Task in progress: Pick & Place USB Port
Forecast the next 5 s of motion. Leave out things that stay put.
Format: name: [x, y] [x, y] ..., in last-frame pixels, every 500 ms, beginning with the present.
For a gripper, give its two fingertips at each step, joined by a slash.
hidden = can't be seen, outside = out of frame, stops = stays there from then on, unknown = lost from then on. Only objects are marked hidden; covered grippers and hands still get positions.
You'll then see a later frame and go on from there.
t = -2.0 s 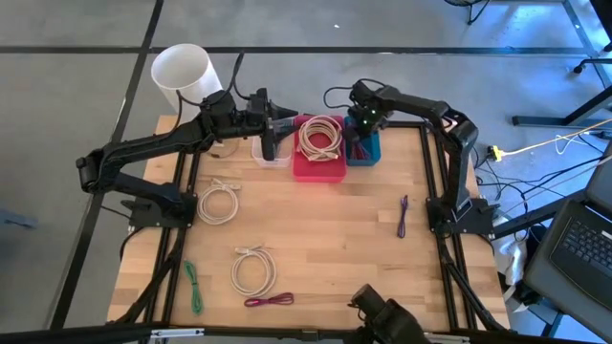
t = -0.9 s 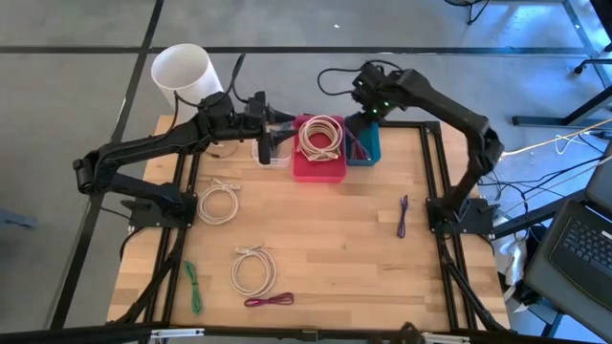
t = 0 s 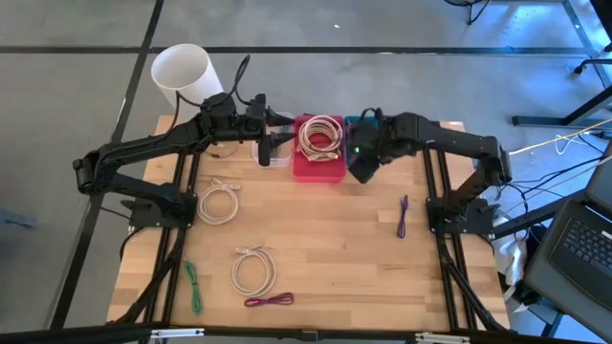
purple bundled cable: [403, 217] [403, 217] [403, 217] [403, 217] [403, 217] [401, 216] [389, 195] [367, 154] [343, 143] [313, 144] [301, 145]
robot's right gripper: [368, 160]/[376, 152] [402, 186]/[411, 181] [405, 213]/[415, 211] [399, 218]/[408, 217] [399, 220]/[408, 219] [399, 222]/[404, 222] [384, 207]/[384, 207] [364, 159]/[364, 159] [339, 148]/[339, 148] [311, 149]/[311, 149] [299, 149]/[299, 149]

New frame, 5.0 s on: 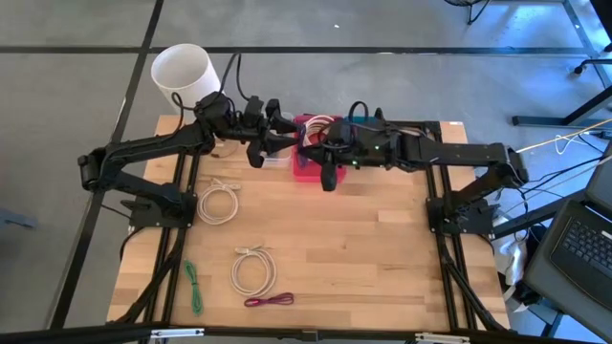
purple bundled cable: [301, 145] [300, 140] [300, 140] [299, 138] [292, 115] [284, 118] [277, 127] [275, 135] [272, 140] [269, 142] [267, 142]
robot's left gripper: [302, 131]/[299, 142] [302, 132]/[299, 142] [301, 137]/[300, 137] [301, 137]/[300, 137] [300, 116]/[300, 116] [288, 108]/[288, 108] [282, 128]/[283, 128] [278, 134]/[278, 135] [279, 137]/[280, 138] [276, 134]/[282, 137] [283, 120]/[291, 126]
robot's right gripper: [299, 149]/[299, 149] [300, 144]/[300, 144] [299, 144]/[299, 144] [301, 149]/[305, 138] [361, 127]/[375, 114] [380, 123]/[395, 110] [382, 127]/[397, 116] [383, 131]/[397, 120] stops

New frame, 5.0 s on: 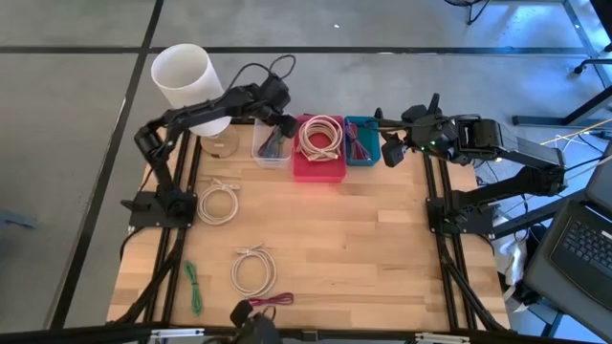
robot's left gripper: [283, 120]/[291, 126] [295, 112]/[301, 122] [302, 139]/[302, 152] [275, 127]/[274, 141] [276, 129]/[275, 142] [275, 126]/[275, 140] [273, 124]/[273, 138] [266, 156]/[267, 167] [242, 181]/[243, 193] [229, 198]/[235, 207] [227, 213]/[235, 220]
robot's right gripper: [382, 133]/[395, 124] [381, 133]/[395, 124] [381, 135]/[393, 126] [381, 135]/[393, 126] [380, 136]/[393, 127] [315, 188]/[321, 175] [291, 202]/[296, 190] [315, 172]/[323, 159] [347, 152]/[358, 141] [352, 155]/[364, 144] [352, 156]/[364, 145]

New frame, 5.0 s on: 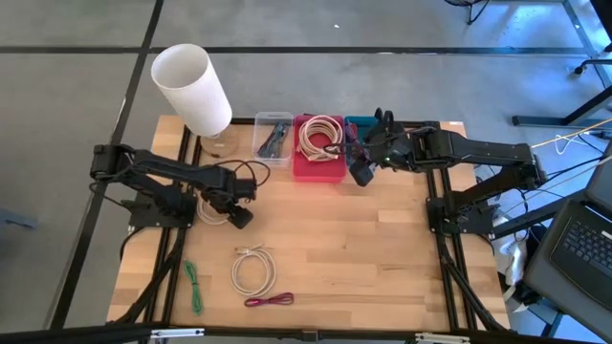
white coiled cable: [218, 203] [214, 201] [221, 198] [262, 174] [303, 151] [317, 146] [317, 146] [317, 146] [320, 145] [335, 141] [350, 139]
robot's left gripper: [227, 213]/[235, 220] [224, 215]/[225, 216] [242, 212]/[242, 213] [284, 193]/[284, 194] [301, 169]/[300, 171] [308, 167]/[307, 168] [309, 168]/[308, 170] [309, 170]/[308, 171] [312, 168]/[308, 172] [317, 154]/[308, 166] [307, 133]/[297, 148]
robot's right gripper: [352, 156]/[364, 145] [352, 157]/[363, 146] [354, 159]/[365, 147] [355, 155]/[366, 144] [333, 142]/[343, 130] [331, 139]/[340, 126] [328, 134]/[338, 121] [321, 132]/[322, 130] [321, 133]/[322, 131] [358, 123]/[359, 121] [362, 122]/[364, 120]

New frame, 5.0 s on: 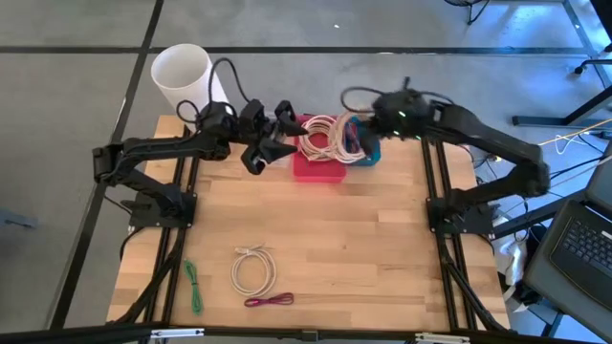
white coiled cable: [350, 139] [330, 137] [321, 139] stops
robot's left gripper: [307, 133]/[297, 148] [298, 129]/[287, 145] [298, 130]/[287, 146] [299, 130]/[288, 145] [301, 135]/[290, 150] [300, 139]/[290, 155] [300, 143]/[289, 160] [293, 144]/[282, 162] [285, 170]/[279, 184] [260, 197]/[256, 211] [240, 220]/[236, 233]
robot's right gripper: [362, 122]/[364, 120] [334, 119]/[336, 117] [330, 127]/[331, 126] [324, 134]/[325, 133] [329, 126]/[330, 125] [325, 128]/[330, 121] [322, 115]/[328, 107] [320, 103]/[326, 94] [323, 126]/[328, 116] [329, 156]/[332, 145] [335, 172]/[339, 159]

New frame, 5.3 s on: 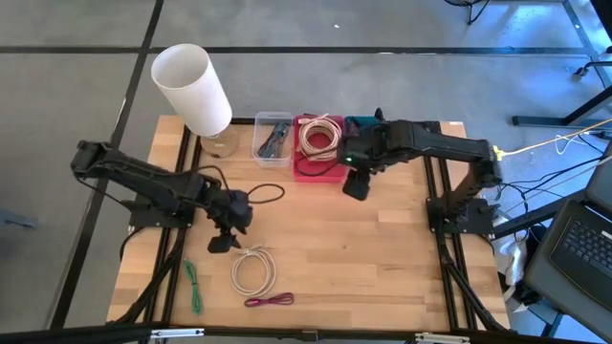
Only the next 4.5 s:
white coiled cable: [253, 271] [247, 273] [230, 273] [219, 271] stops
maroon bundled cable: [270, 300] [270, 300] [270, 300] [270, 300] [270, 300] [270, 300] [279, 288] [295, 269] [316, 199] [325, 143]
robot's left gripper: [245, 235]/[240, 247] [250, 248]/[248, 261] [208, 260]/[207, 273] [229, 281]/[235, 290] [266, 286]/[267, 298] [263, 292]/[261, 305] [262, 298]/[261, 302] [287, 270]/[287, 270] [330, 190]/[330, 190] [325, 148]/[325, 148]
robot's right gripper: [352, 175]/[357, 163] [361, 176]/[367, 166] [368, 171]/[374, 160] [372, 158]/[377, 147] [370, 153]/[372, 141] [371, 149]/[375, 138] [370, 150]/[375, 140] [369, 160]/[374, 150] [385, 144]/[388, 133] [362, 148]/[364, 135]

